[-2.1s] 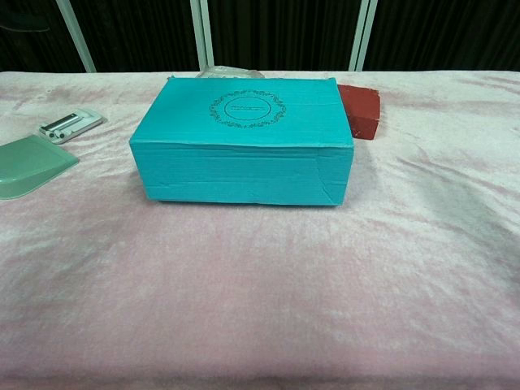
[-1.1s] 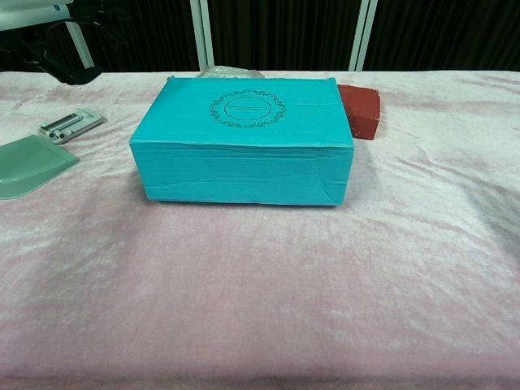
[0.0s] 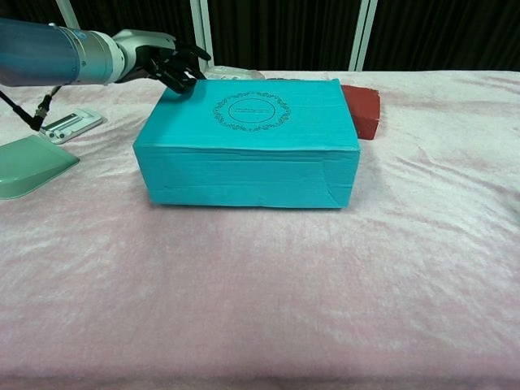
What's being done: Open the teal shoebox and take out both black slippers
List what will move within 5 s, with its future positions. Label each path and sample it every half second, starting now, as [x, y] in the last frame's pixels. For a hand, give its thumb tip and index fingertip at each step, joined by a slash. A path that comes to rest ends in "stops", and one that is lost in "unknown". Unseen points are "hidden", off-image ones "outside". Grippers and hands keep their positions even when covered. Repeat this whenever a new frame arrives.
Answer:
teal shoebox: [248, 144] [262, 154] [262, 154] [262, 154] [266, 154] [286, 149] [292, 122] [291, 118] [288, 119] [279, 124] [271, 126]
black slipper: hidden hidden hidden hidden hidden hidden [275, 132] [279, 128] [279, 123] [270, 130] [262, 127]
left robot hand: [186, 89]/[209, 58] [166, 93]/[195, 52] [146, 95]/[167, 23] [138, 143]/[179, 56] [158, 155]/[199, 80] [173, 137]/[207, 90] [171, 115]/[195, 65] [177, 64]/[188, 45] [157, 35]/[179, 41] [159, 13]/[183, 53] [149, 41]/[160, 48]

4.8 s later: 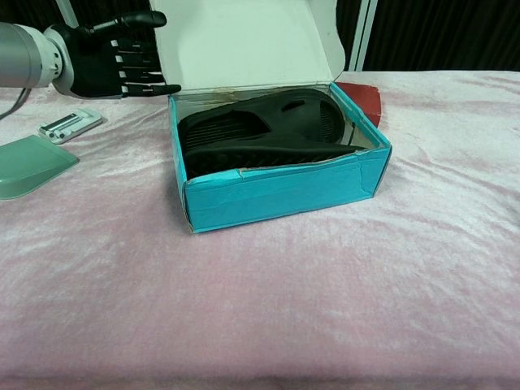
teal shoebox: [271, 120] [271, 134] [271, 134] [271, 134] [271, 134] [271, 134] [272, 135] [268, 135] [271, 120] [244, 136] [251, 132]
black slipper: [262, 127] [262, 127] [262, 127] [262, 127] [262, 127] [263, 127] [263, 127] [259, 128] [262, 101] [239, 124] [244, 111]
black slipper: [272, 164] [271, 163] [271, 163] [271, 163] [271, 163] [272, 164] [272, 165] [268, 167] [267, 155] [261, 169] [265, 157]
left robot hand: [165, 19]/[183, 41] [126, 69]/[128, 55] [89, 60]/[91, 23] [186, 87]/[188, 32] [258, 109]/[262, 48] [284, 120]/[288, 66] [291, 129]/[295, 78] [285, 124]/[291, 93] [281, 98]/[299, 63] [268, 110]/[271, 83] [272, 104]/[286, 70]

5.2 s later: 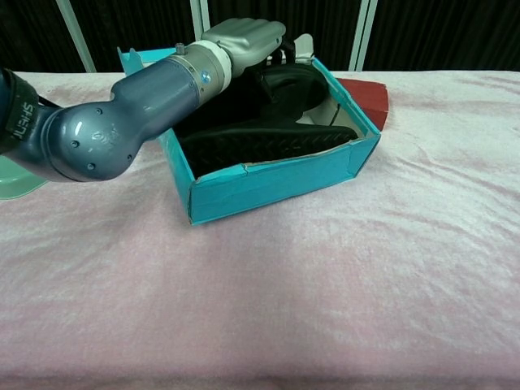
teal shoebox: [253, 130] [271, 125] [285, 131] [292, 134] [297, 135] [301, 133] [303, 132] [294, 138] [296, 144] [304, 141] [304, 141]
black slipper: [245, 106] [265, 100] [278, 108] [283, 115] [290, 119] [299, 119] [300, 112] [286, 119] [282, 117] [288, 85] [264, 28]
black slipper: [267, 152] [270, 155] [283, 162] [290, 167] [294, 170] [294, 169] [294, 169] [286, 179] [288, 180] [296, 174] [296, 173]
red brick: [330, 104] [371, 110] [388, 113] [391, 114] [394, 114] [404, 116] stops
left robot hand: [273, 101]/[292, 65] [278, 102]/[314, 67] [292, 109]/[327, 74] [299, 114]/[331, 81] [311, 114]/[337, 83] [332, 103]/[345, 80] [338, 87]/[344, 70] [323, 92]/[330, 71] [313, 88]/[320, 65] [307, 47]/[312, 16] [272, 0]/[280, 0]
right robot hand: outside outside [475, 142]/[451, 76] [435, 195]/[380, 146] [417, 204]/[364, 162] [411, 213]/[362, 178] [410, 214]/[362, 181] [411, 210]/[366, 180] [416, 203]/[374, 175] stops

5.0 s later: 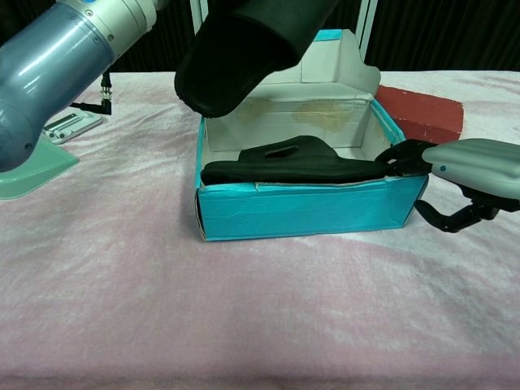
teal shoebox: [304, 141] [303, 141] [303, 141] [303, 141] [303, 141] [303, 141] [304, 142] [298, 142] [288, 141] stops
black slipper: [264, 28] [169, 22] [38, 70] [39, 119] [71, 159] [83, 172] stops
black slipper: [296, 173] [296, 173] [292, 175] [292, 175] [292, 175] [292, 175] [293, 177] [286, 159] [272, 127] [307, 51] [434, 57]
left robot hand: [272, 0]/[280, 0] outside [39, 21]/[49, 7] [57, 91]/[53, 39] outside outside outside outside outside outside outside
right robot hand: [417, 203]/[375, 172] [412, 197]/[370, 153] [420, 174]/[375, 109] [432, 137]/[388, 60] [383, 147]/[329, 74] [359, 166]/[302, 106] [354, 175]/[310, 139] [344, 159]/[313, 134] [334, 133]/[308, 106] [374, 77]/[359, 43] [481, 62]/[463, 24]

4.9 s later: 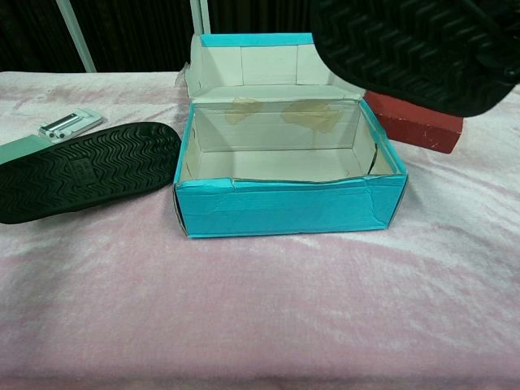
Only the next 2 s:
black slipper: [418, 45] [494, 106] [511, 128] [512, 147] [513, 145]
robot's right hand: [460, 51] outside outside outside outside

